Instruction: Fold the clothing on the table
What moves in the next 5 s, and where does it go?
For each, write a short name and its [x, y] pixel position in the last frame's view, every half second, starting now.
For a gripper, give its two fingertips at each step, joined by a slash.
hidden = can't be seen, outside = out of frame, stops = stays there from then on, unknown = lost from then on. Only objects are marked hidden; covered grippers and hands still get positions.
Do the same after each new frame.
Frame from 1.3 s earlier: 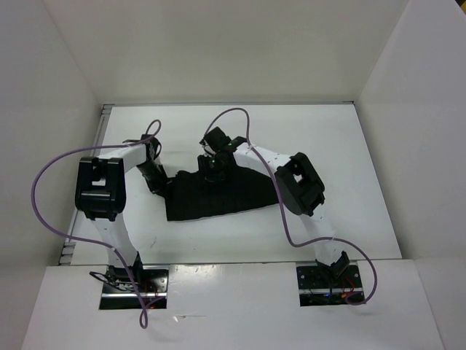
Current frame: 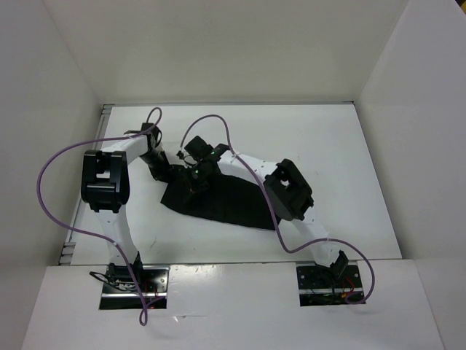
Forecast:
black pleated skirt: [222, 198] [221, 198] [219, 198] [218, 198] [219, 197] [221, 196] [221, 196] [219, 195] [219, 187] [223, 178] [223, 178]
robot's left gripper: [173, 184]/[173, 184] [173, 183]/[173, 183] [169, 182]/[169, 182] [167, 181]/[167, 181] [151, 156]/[156, 152] [164, 154]/[169, 151] [173, 162]/[177, 159] [174, 162]/[178, 159] [181, 166]/[184, 164] [225, 188]/[226, 188] [227, 195]/[227, 195]
robot's right gripper: [184, 202]/[186, 201] [172, 195]/[173, 195] [165, 203]/[167, 203] [164, 206]/[165, 206] [163, 192]/[168, 191] [238, 171]/[255, 177] [263, 193]/[281, 203] [264, 206]/[278, 215] [263, 186]/[263, 186] [270, 171]/[270, 171] [270, 172]/[270, 172]

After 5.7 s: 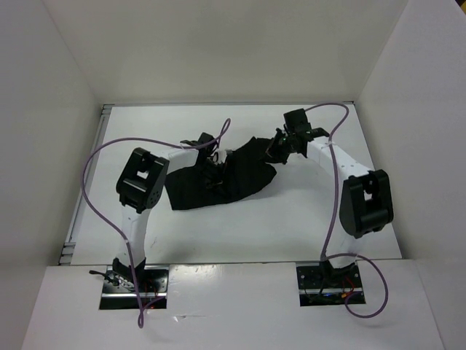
black pleated skirt: [222, 176] [234, 169] [232, 165] [229, 162] [227, 163] [226, 164] [224, 164] [223, 165] stops
robot's left gripper: [230, 197]/[230, 197] [251, 187]/[251, 187] [214, 150]/[219, 149] [185, 171]/[189, 170] [198, 177]/[202, 175] [200, 177]/[203, 176] [181, 164]/[187, 162] [206, 158]/[208, 156] [203, 187]/[205, 185] [198, 181]/[203, 178] [183, 177]/[189, 175]
robot's right gripper: [260, 160]/[260, 160] [253, 153]/[253, 153] [258, 149]/[258, 149] [258, 143]/[258, 143] [236, 145]/[236, 145] [212, 153]/[212, 153] [197, 154]/[204, 159] [227, 141]/[230, 143] [236, 168]/[239, 171] [238, 167]/[242, 170] [289, 158]/[296, 166]

